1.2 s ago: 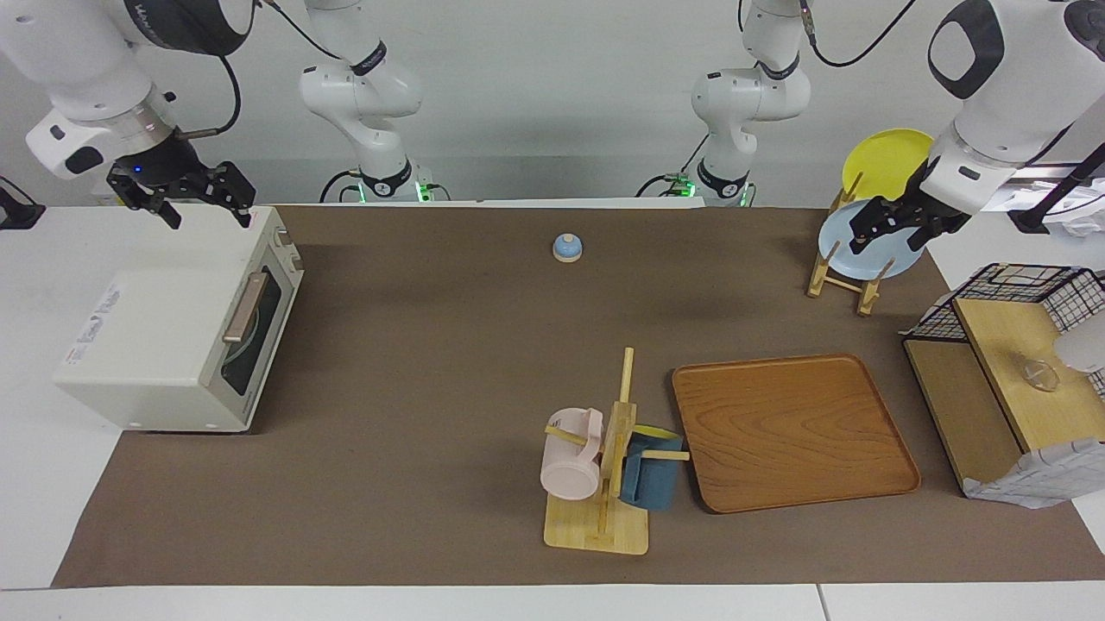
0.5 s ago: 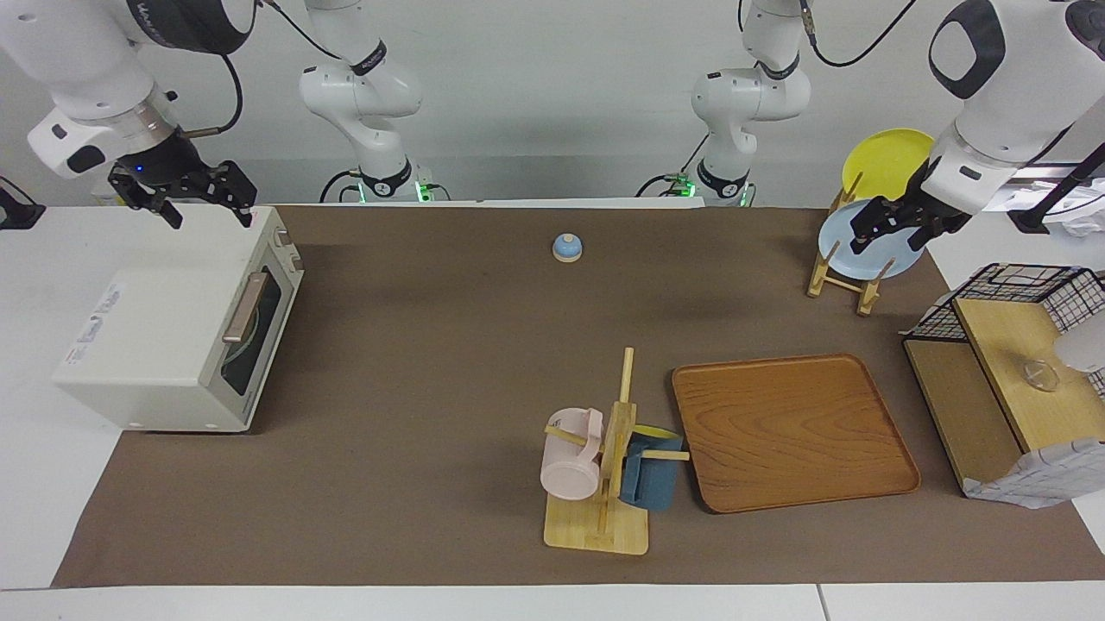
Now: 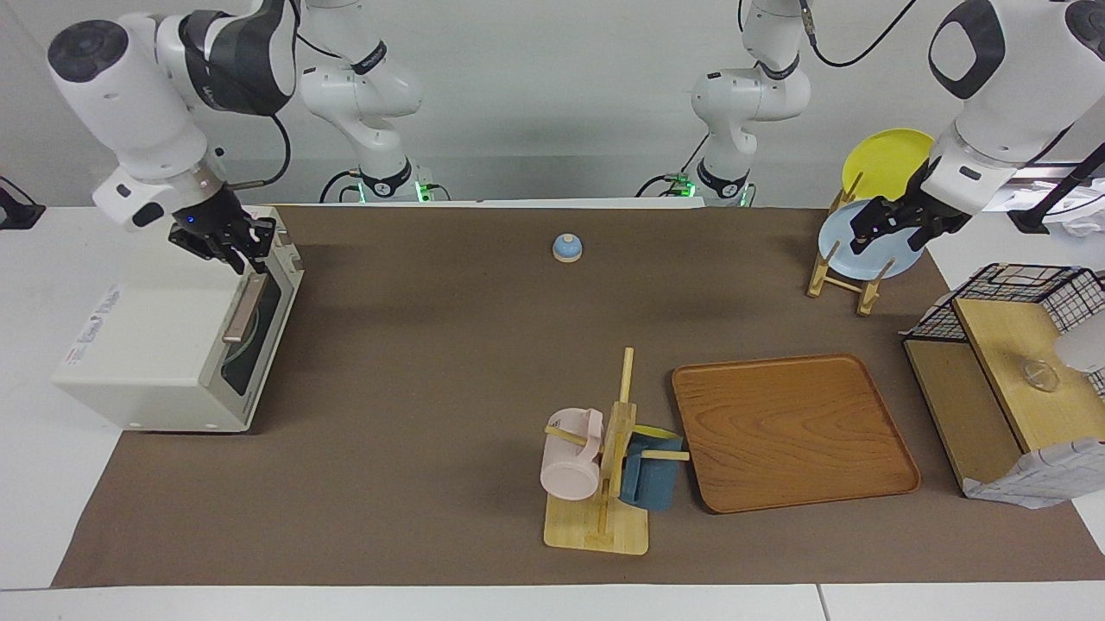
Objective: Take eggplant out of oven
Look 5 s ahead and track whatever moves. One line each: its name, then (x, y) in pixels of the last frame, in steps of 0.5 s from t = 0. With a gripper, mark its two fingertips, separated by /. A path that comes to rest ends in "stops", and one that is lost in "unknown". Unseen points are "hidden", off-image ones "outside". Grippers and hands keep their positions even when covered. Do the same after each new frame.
toaster oven door: (254, 331) (254, 331) (252, 334) (282, 347) (300, 353) (312, 357) stops
pale green plate: hidden hidden hidden (237, 335) (245, 335) (255, 335) (257, 336) (252, 338) (290, 345) (459, 326) (559, 345)
dark eggplant: hidden hidden hidden hidden hidden (242, 326) (237, 335) (230, 337) (264, 339) (438, 322) (553, 347)
robot's right gripper: (241, 270)/(260, 269) (246, 293)/(247, 293) (250, 303)/(250, 303) (317, 325)/(317, 325) (361, 375)/(362, 375) (389, 363)/(405, 362) (286, 334)/(315, 338) (290, 340)/(303, 341) (328, 342)/(329, 342) (519, 323)/(520, 323) (615, 348)/(621, 350)

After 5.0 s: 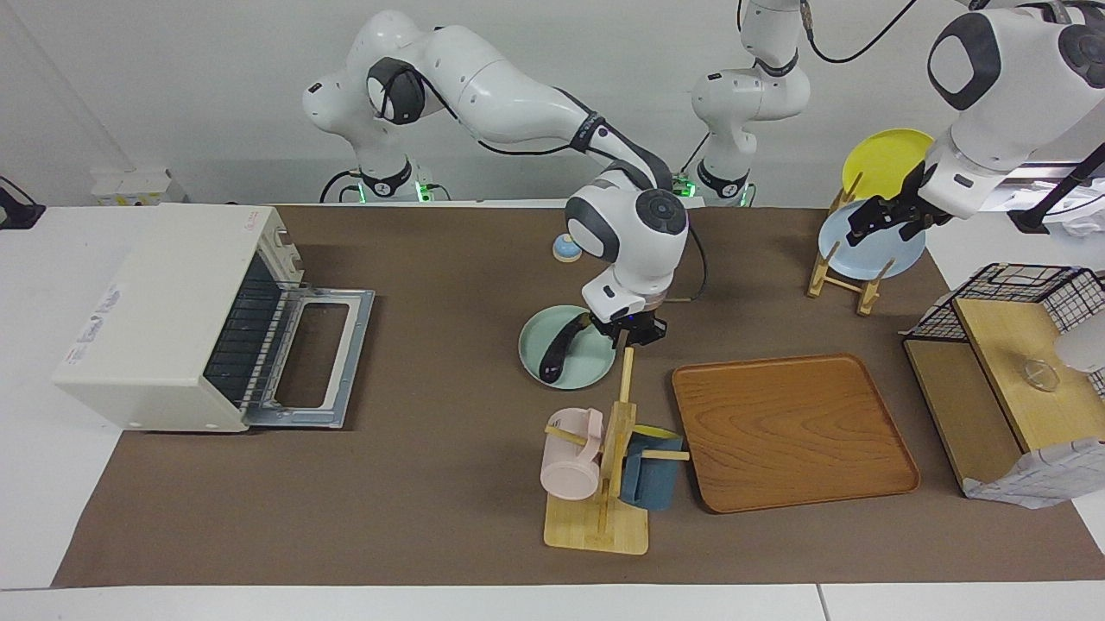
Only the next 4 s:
toaster oven door: (312, 357) (312, 357) (312, 357) (312, 357) (309, 355) (285, 345) (254, 331) stops
dark eggplant: (561, 348) (553, 340) (551, 336) (551, 336) (553, 338) (559, 342) (636, 367) (765, 402) (805, 409)
robot's left gripper: (857, 240)/(907, 233) (764, 276)/(814, 275) (589, 303)/(635, 301) (552, 330)/(595, 327) (535, 334)/(576, 334) (548, 340)/(566, 339) (609, 358)/(626, 354) (785, 405)/(803, 399) (806, 391)/(849, 376)
robot's right gripper: (615, 348)/(623, 350) (480, 333)/(506, 339) (381, 358)/(383, 358) (368, 360)/(371, 360) (360, 360)/(362, 361) (313, 329)/(315, 329) (228, 295)/(260, 293) (183, 212)/(249, 208) (189, 215)/(255, 211)

